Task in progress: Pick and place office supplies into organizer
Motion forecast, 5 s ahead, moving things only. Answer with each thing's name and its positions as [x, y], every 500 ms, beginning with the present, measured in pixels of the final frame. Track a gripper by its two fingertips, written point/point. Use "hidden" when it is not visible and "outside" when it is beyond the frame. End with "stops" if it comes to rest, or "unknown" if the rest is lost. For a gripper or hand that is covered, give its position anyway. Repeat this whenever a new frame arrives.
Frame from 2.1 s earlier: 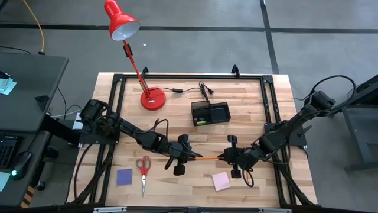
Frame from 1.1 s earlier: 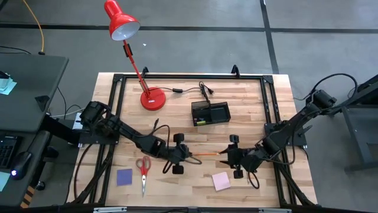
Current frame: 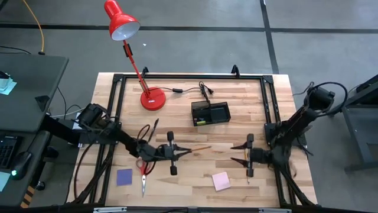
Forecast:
orange pencil: [196, 150] [198, 147] [204, 148] [210, 148] [211, 147] [214, 140] [211, 119] [209, 104] [209, 102] [208, 101] [205, 102]
robot's left gripper: [192, 151]/[192, 151] [195, 149]/[195, 149] [200, 151]/[200, 151] [205, 149]/[205, 149] [205, 149]/[205, 150] [188, 150]/[188, 155] [183, 157]/[183, 163] [184, 157]/[184, 163] [184, 157]/[184, 163] [186, 159]/[186, 165] [187, 160]/[187, 166]
robot's right gripper: [230, 158]/[230, 149] [220, 150]/[220, 141] [218, 147]/[217, 138] [214, 150]/[213, 141] [212, 148]/[212, 147] [216, 141]/[216, 141] [211, 117]/[211, 117] [205, 103]/[205, 103] [207, 97]/[207, 97] [205, 99]/[205, 97] [200, 103]/[202, 95]

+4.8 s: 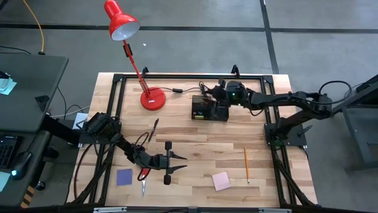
orange pencil: [207, 101] [201, 103] [198, 104] stops
robot's left gripper: [187, 160]/[187, 166] [187, 161]/[187, 167] [187, 161]/[187, 166] [191, 153]/[191, 159] [191, 153]/[191, 159] [191, 154]/[190, 159] [175, 138]/[177, 143] [161, 130]/[164, 134] [158, 127]/[161, 130] [159, 124]/[162, 127] [159, 124]/[160, 124]
robot's right gripper: [201, 99]/[203, 93] [199, 118]/[199, 110] [203, 129]/[204, 121] [214, 141]/[217, 134] [215, 141]/[219, 136] [214, 151]/[218, 145] [213, 156]/[216, 150] [213, 153]/[216, 146] [213, 154]/[216, 147] [213, 161]/[214, 154] [215, 167]/[216, 161]

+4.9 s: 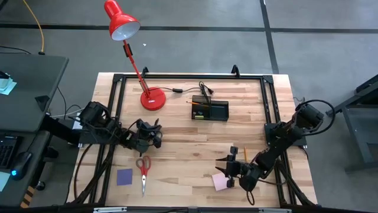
black pen: [153, 130] [154, 131] [159, 134] [165, 139] [165, 139] [165, 140] [168, 141] [174, 142] [179, 144] [181, 148] [181, 150]
robot's left gripper: [160, 125]/[161, 126] [160, 124]/[160, 124] [167, 132]/[167, 132] [175, 140]/[175, 140] [171, 134]/[172, 135] [167, 134]/[169, 138] [168, 138]/[169, 139] [176, 141]/[176, 142] [185, 142]/[185, 142] [186, 148]/[187, 148] [187, 149]/[187, 150]
robot's right gripper: [215, 167]/[215, 161] [215, 167]/[216, 161] [215, 168]/[216, 162] [215, 168]/[216, 162] [216, 169]/[217, 163] [217, 170]/[217, 164] [217, 170]/[217, 164] [216, 166]/[217, 160] [213, 163]/[216, 156] [199, 160]/[202, 149] [193, 155]/[194, 146]

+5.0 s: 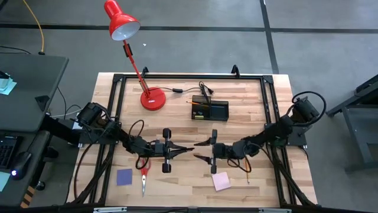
black pen: [181, 150] [181, 150] [182, 150] [184, 149] [193, 144] [200, 130] [204, 108] [207, 105] [207, 106] [205, 107] [202, 108]
robot's left gripper: [187, 149]/[187, 150] [187, 149]/[187, 150] [187, 149]/[187, 150] [187, 151]/[187, 155] [186, 154]/[186, 160] [184, 156]/[183, 162] stops
robot's right gripper: [193, 155]/[194, 146] [190, 152]/[190, 144] [185, 152]/[185, 148] [187, 153]/[187, 152] [192, 150]/[192, 150] [202, 128]/[202, 128] [204, 105]/[204, 105] [209, 95]/[209, 95] [207, 99]/[207, 99] [201, 101]/[203, 96] [197, 122]/[200, 113]

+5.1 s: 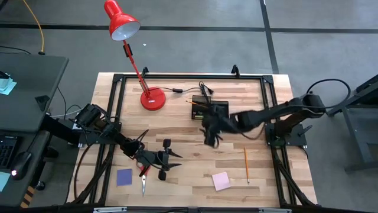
robot's right gripper: [199, 129]/[201, 121] [217, 146]/[222, 139] [228, 157]/[232, 153] [230, 164]/[235, 160] [232, 174]/[237, 170] [234, 169]/[237, 166] [234, 156]/[238, 153] [232, 149]/[235, 145] [236, 149]/[239, 147] [240, 146]/[244, 145] [245, 151]/[249, 149]

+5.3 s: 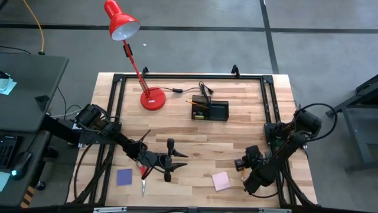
orange pencil: [244, 165] [244, 165] [245, 164] [243, 157] [237, 146] [233, 149] [231, 150] [231, 150] [232, 151] [232, 152] [233, 156]
robot's right gripper: [245, 155]/[250, 154] [244, 155]/[248, 155] [244, 155]/[245, 154] [241, 149]/[242, 149] [233, 138]/[234, 138] [229, 141]/[232, 139] [226, 161]/[230, 157] [228, 167]/[233, 162] [231, 166]/[236, 162] stops

